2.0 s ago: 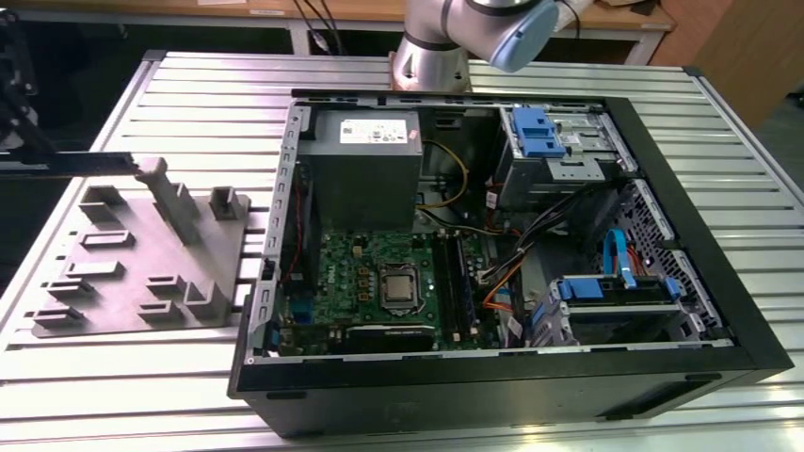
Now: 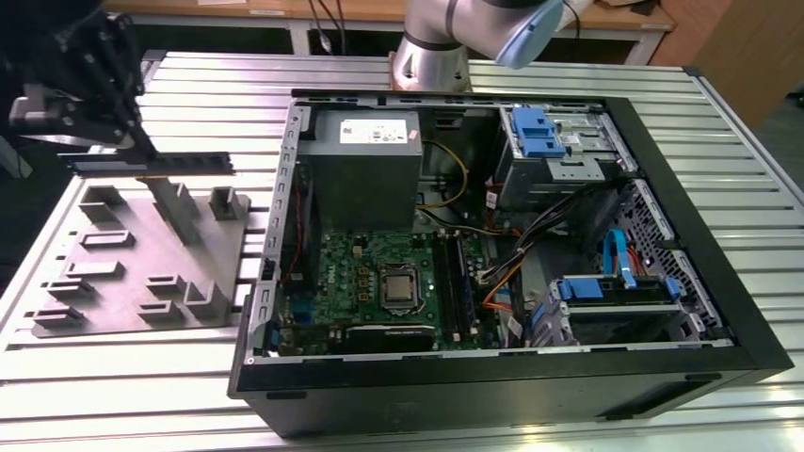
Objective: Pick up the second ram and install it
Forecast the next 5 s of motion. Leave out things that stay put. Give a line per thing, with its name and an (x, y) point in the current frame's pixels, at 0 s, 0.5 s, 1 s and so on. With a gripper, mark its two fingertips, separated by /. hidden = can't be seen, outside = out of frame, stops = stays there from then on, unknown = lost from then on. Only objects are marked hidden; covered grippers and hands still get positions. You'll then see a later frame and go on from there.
RAM stick: (148, 164) (175, 164) (203, 164) (229, 164) (254, 164) (280, 164) (306, 164) (332, 164) (358, 163) (390, 164) (412, 165)
gripper: (147, 178)/(147, 179) (174, 177)/(174, 179) (201, 177)/(201, 178) (226, 176)/(226, 177) (252, 176)/(252, 177) (279, 175)/(279, 176) (305, 174)/(305, 176) (331, 174)/(331, 175) (357, 173)/(357, 175) (393, 173)/(393, 174) (412, 172)/(412, 173)

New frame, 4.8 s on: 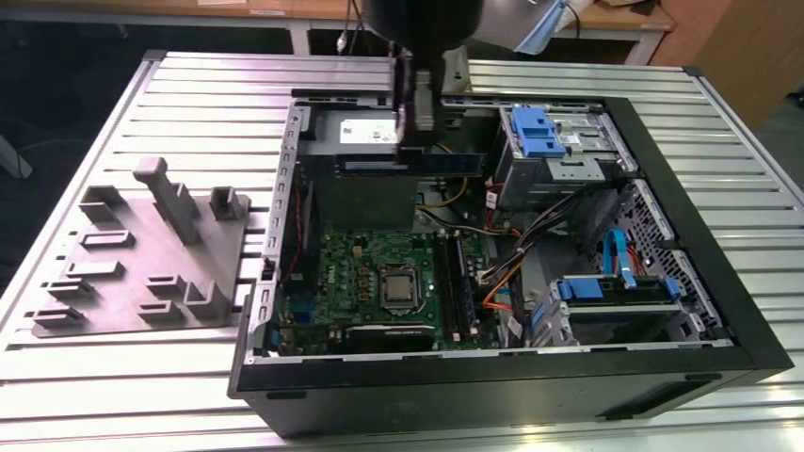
RAM stick: (410, 164) (415, 166) (415, 168) (414, 174) (413, 181) (413, 187) (412, 193) (411, 200) (411, 206) (410, 212) (409, 217)
gripper: (407, 172)/(408, 173) (412, 172)/(412, 173) (412, 174)/(412, 176) (412, 181)/(412, 182) (411, 188)/(411, 189) (411, 194)/(411, 195) (410, 200)/(410, 202) (410, 206)/(410, 208) (409, 212)/(410, 213) (409, 218)/(409, 219) (409, 223)/(409, 224)

